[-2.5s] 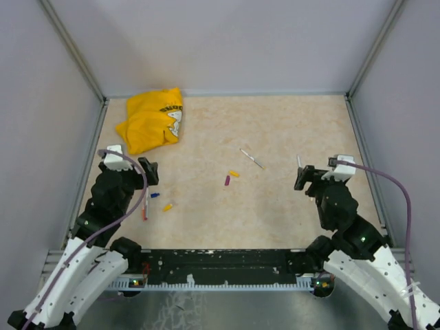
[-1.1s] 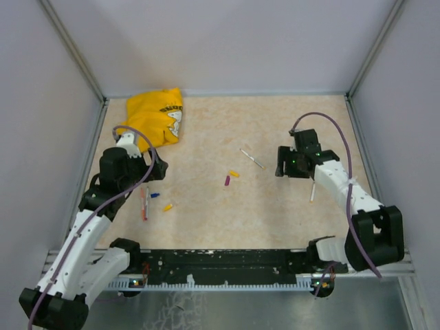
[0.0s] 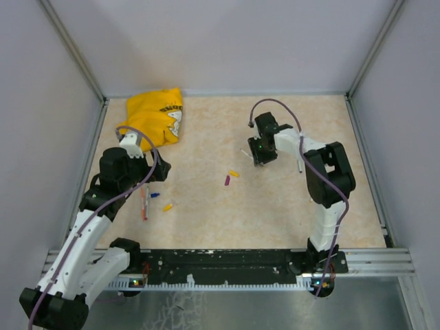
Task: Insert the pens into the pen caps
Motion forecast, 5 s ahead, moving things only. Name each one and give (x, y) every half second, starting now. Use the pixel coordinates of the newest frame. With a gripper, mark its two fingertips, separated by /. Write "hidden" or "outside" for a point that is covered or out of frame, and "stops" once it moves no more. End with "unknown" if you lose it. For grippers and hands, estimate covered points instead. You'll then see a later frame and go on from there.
white pen: (252, 158) (253, 157) hidden hidden (235, 164) stops
robot's right gripper: (255, 165)/(262, 163) (257, 167)/(259, 166) (246, 171)/(248, 170) (239, 162)/(249, 157) (282, 106)/(294, 106) (293, 110)/(303, 112) (301, 109)/(310, 111) (298, 113)/(306, 116) (300, 114)/(305, 116) (300, 116)/(304, 117) (301, 118)/(302, 119)

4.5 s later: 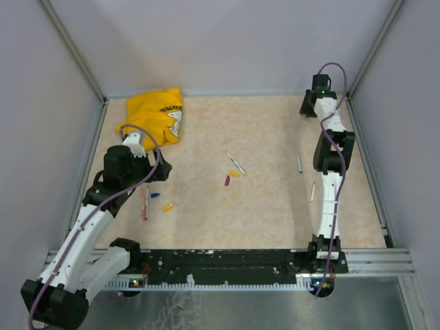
white pen: (236, 163) (236, 163) (236, 163) (236, 163) (236, 163) (236, 163) (236, 163) (236, 163) (236, 163) hidden (241, 151)
robot's right gripper: (300, 116)/(304, 117) (300, 119)/(302, 119) (281, 135)/(283, 135) (263, 162)/(264, 161) (266, 173)/(269, 173) (260, 170)/(265, 169) (239, 169)/(247, 166) (238, 168)/(243, 167) (239, 172)/(243, 171) (241, 172)/(243, 172) (245, 166)/(247, 166)

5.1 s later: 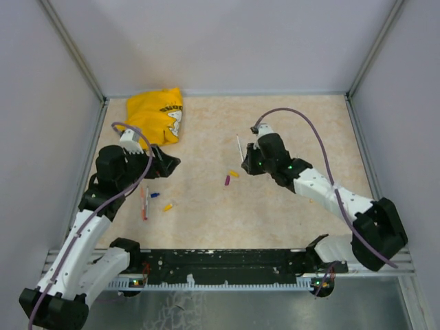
white pen: (241, 151) (229, 152) (217, 154) (206, 155) (202, 156) (198, 157) (193, 160) (185, 167) (182, 172) (179, 173) (177, 174)
robot's left gripper: (161, 160)/(179, 160) (182, 155)/(196, 154) (201, 158)/(211, 158) (206, 159)/(213, 158) (211, 159)/(212, 159) (209, 163)/(209, 163) (198, 166)/(198, 166) (188, 175)/(188, 175) (184, 179)/(184, 179) (182, 181)/(182, 181) (179, 180)/(179, 180)
robot's right gripper: (243, 165)/(245, 165) (227, 170)/(229, 170) (210, 174)/(211, 174) (205, 171)/(207, 170) (204, 170)/(205, 169) (206, 174)/(211, 173) (229, 182)/(240, 179) (234, 176)/(243, 172) (232, 177)/(239, 172) stops

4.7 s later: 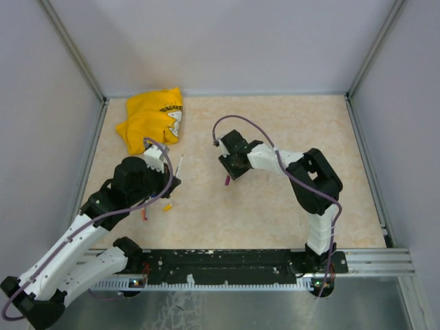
white pen: (177, 174) (177, 174) (176, 175) (174, 174) (174, 174) (174, 174) (174, 174) (174, 174) (176, 174) (179, 172) (192, 172)
yellow pen cap: hidden hidden hidden hidden hidden hidden hidden (253, 213) hidden (249, 185) (249, 177)
robot's left gripper: (179, 181)/(179, 181) (179, 180)/(179, 180) (178, 181)/(178, 181) (177, 180)/(177, 180) (177, 180)/(177, 180) (177, 180)/(177, 180) (177, 180)/(177, 180) (177, 180)/(177, 180) (178, 181)/(178, 181) (182, 178)/(182, 178) (199, 179)/(199, 179)
robot's right gripper: (232, 177)/(237, 174) (235, 176)/(237, 174) (240, 182)/(242, 180) (237, 197)/(238, 195) (253, 214)/(256, 212) (249, 214)/(256, 212) (248, 212)/(255, 209) (250, 211)/(253, 210) (249, 201)/(251, 200) (248, 182)/(250, 182) (249, 172)/(251, 172)

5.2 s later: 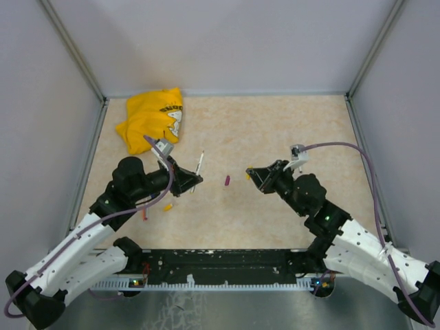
white pen: (198, 172) (214, 181) (232, 190) (233, 188) (233, 187) (234, 186) (233, 187) (234, 187) (234, 183) (234, 186) (235, 189)
yellow pen cap: (249, 173) (247, 158) (247, 155) (246, 157) (244, 159) (242, 162) (239, 168) (240, 171) (238, 167) (239, 170) (241, 175)
robot's left gripper: (202, 178)/(202, 178) (219, 188)/(219, 188) (236, 196)/(236, 196) (236, 194)/(236, 194) (237, 194)/(237, 194) (237, 194)/(237, 194) (237, 193)/(237, 193) (239, 194)/(239, 194) (236, 189)/(236, 189) (238, 194)/(238, 194) (239, 197)/(239, 197)
robot's right gripper: (249, 168)/(250, 168) (248, 154)/(249, 154) (249, 151)/(250, 150) (247, 153)/(248, 153) (245, 155)/(246, 154) (243, 157)/(244, 156) (239, 165)/(240, 164) (241, 169)/(241, 168) (243, 174)/(247, 170) (247, 157)/(253, 153) (233, 162)/(238, 159)

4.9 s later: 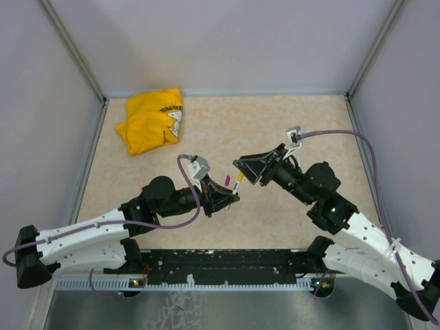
white pen: (235, 189) (235, 189) (235, 189) (233, 192) (227, 201) (221, 210) (212, 220) (201, 229) (213, 217) (225, 208) (236, 200)
yellow pen cap: (241, 175) (241, 175) (241, 175) (238, 177) (232, 187) (227, 197) (219, 208) (209, 217) hidden hidden hidden
robot's left gripper: (239, 197)/(239, 197) (239, 196)/(239, 196) (239, 195)/(239, 195) (236, 196)/(236, 196) (231, 204)/(231, 204) (227, 211)/(227, 211) (215, 223)/(215, 223) (203, 232)/(203, 232) (212, 225)/(212, 225) (234, 207)/(234, 207) (239, 204)/(239, 204)
robot's right gripper: (234, 160)/(240, 157) (233, 164)/(235, 162) (232, 165)/(233, 164) (228, 169)/(229, 168) (222, 180)/(223, 179) (220, 188)/(222, 188) (212, 201)/(213, 200) (204, 213)/(206, 213) (209, 203)/(210, 203) (229, 184)/(231, 183) (231, 181)/(233, 180)

